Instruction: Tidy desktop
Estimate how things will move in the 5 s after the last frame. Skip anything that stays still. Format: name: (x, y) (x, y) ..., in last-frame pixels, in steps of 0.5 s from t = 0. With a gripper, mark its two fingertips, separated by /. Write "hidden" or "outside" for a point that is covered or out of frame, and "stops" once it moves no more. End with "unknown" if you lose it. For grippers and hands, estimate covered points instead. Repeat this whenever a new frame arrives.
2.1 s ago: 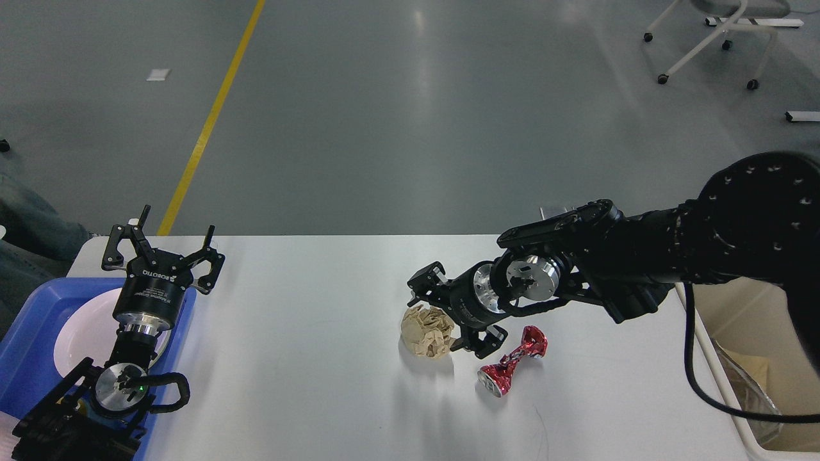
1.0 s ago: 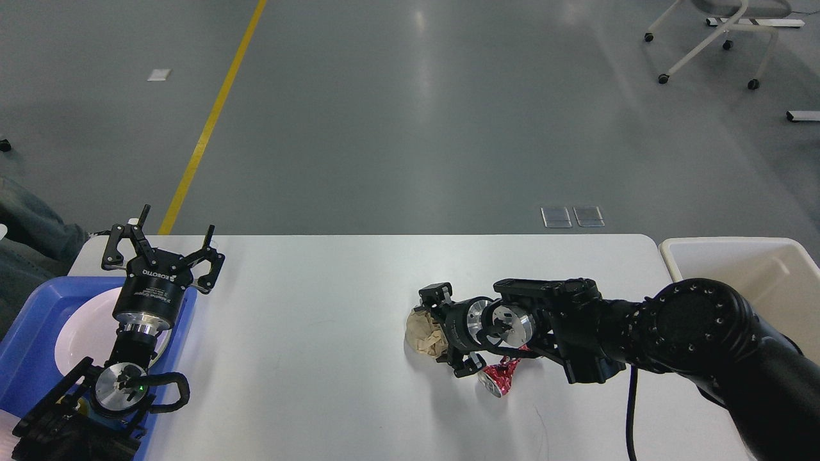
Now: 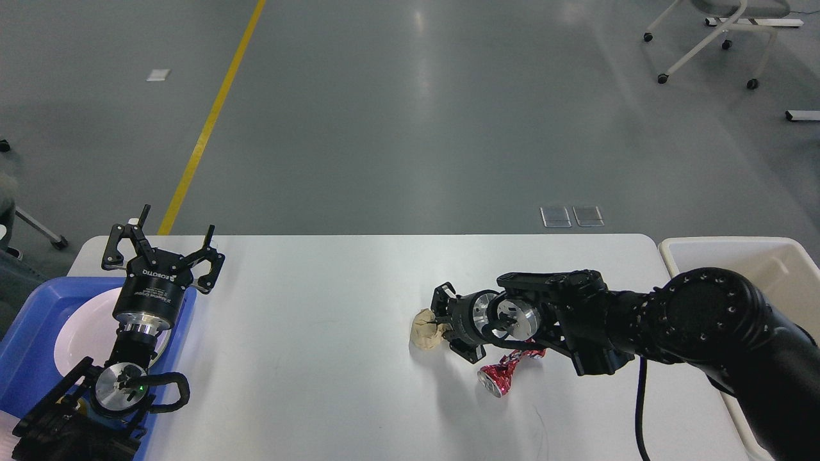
crumpled brown paper ball: (433, 329) (504, 294) (582, 272) (647, 252) (785, 289) (794, 325) (786, 361) (784, 375) hidden hidden hidden
robot's right gripper: (438, 325)/(438, 325) (509, 288)/(509, 288) (587, 266)/(587, 266) (647, 244)/(647, 244) (806, 287)/(806, 287) (817, 359)/(817, 359) (788, 380)/(788, 380) (771, 358)/outside (766, 352)/(818, 392) (744, 264)/(808, 285) (652, 209)/(726, 209)

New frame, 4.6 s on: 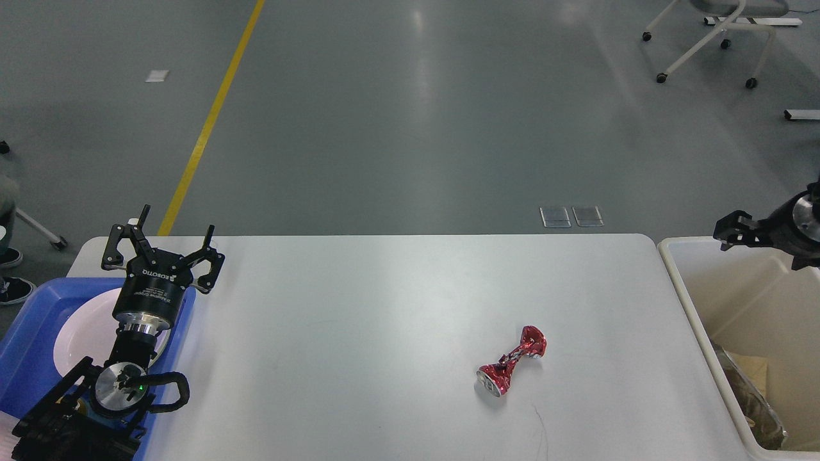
crushed red can: (512, 361) (512, 361) (512, 361) (512, 361) (512, 361) (512, 361) (514, 365) (516, 364) (558, 332) (619, 290) (684, 297)
robot's right gripper: (727, 244)/(794, 260) (626, 210)/(701, 210) (588, 220)/(667, 228) (565, 257)/(631, 280) (494, 335)/(542, 364) (509, 340)/(545, 370) (523, 356)/(524, 357) (523, 355)/(523, 355) (562, 320)/(562, 320) (604, 281)/(604, 281) (669, 271)/(669, 271)

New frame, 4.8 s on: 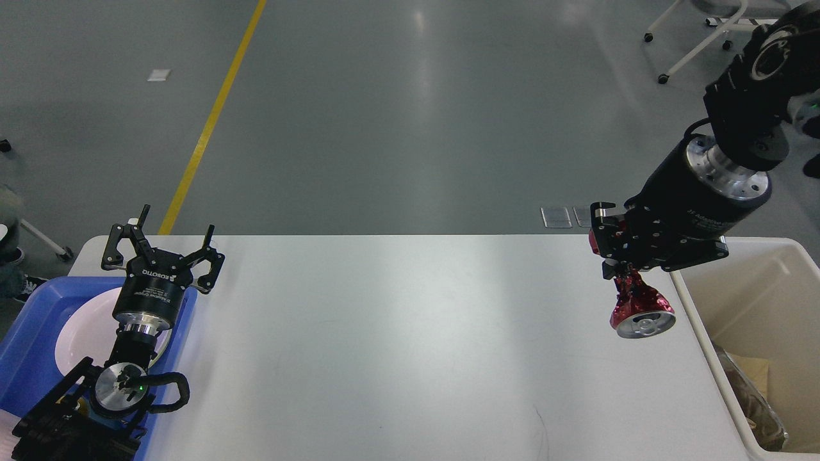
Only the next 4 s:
crushed red can: (632, 288) (788, 315) (804, 362) hidden hidden hidden hidden hidden hidden
robot's right gripper: (619, 275)/(619, 275) (790, 299)/(790, 299) outside (804, 370)/(804, 370) (792, 347)/outside (791, 337)/outside (753, 243)/(751, 293) (703, 196)/(671, 238) (694, 207)/(641, 232)

